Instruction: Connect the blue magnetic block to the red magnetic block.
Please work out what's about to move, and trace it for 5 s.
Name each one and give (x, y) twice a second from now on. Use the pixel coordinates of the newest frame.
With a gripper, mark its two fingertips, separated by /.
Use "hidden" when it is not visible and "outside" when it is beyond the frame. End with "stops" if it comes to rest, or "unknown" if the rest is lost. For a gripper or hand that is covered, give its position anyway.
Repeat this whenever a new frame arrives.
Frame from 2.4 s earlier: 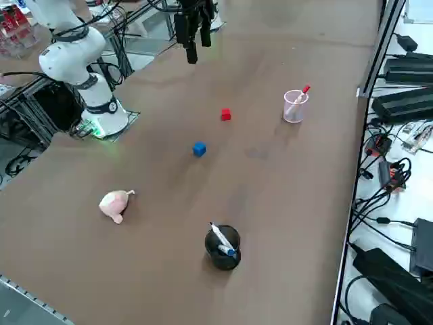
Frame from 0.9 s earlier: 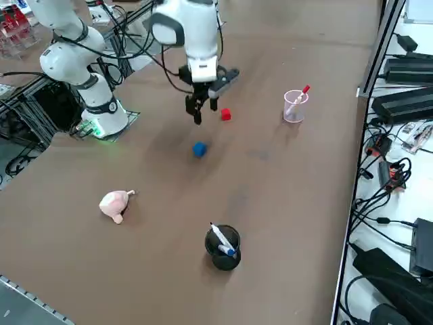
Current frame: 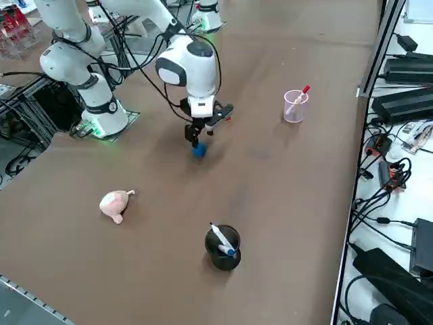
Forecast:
blue magnetic block: (199, 149) (199, 149) (200, 149) (203, 149) (206, 149) (209, 151) (214, 154) stops
gripper: (195, 147)/(211, 134) (193, 152)/(209, 140) (193, 155)/(207, 144) (199, 154)/(205, 147) (203, 155)/(208, 147) (207, 156)/(211, 149) (211, 159)/(215, 151) (209, 161)/(218, 146) (209, 144)/(217, 128) (219, 112)/(224, 98) (225, 108)/(226, 96)

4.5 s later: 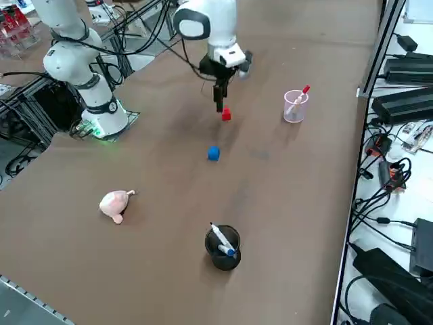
red magnetic block: (226, 114) (226, 114) (226, 114) (226, 114) (226, 115) (227, 115) (228, 113) (228, 112) (225, 121) (219, 134) (218, 138)
gripper: (219, 112)/(224, 98) (225, 108)/(226, 96) (227, 114)/(227, 102) (225, 119)/(225, 106) (226, 121)/(227, 109) (226, 121)/(227, 114) (227, 117)/(230, 111) (224, 115)/(234, 111) (220, 124)/(231, 124) (215, 136)/(226, 138) (213, 143)/(224, 145)

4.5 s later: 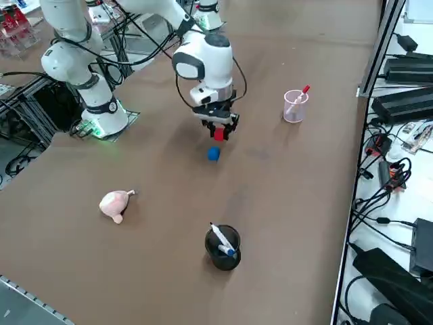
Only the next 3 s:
red magnetic block: (219, 134) (218, 138) (217, 142) (216, 146) stops
gripper: (215, 136)/(226, 138) (213, 143)/(224, 145) (211, 149)/(222, 152) (209, 148)/(224, 152) (205, 136)/(228, 139) (206, 109)/(232, 108) (210, 86)/(233, 75)

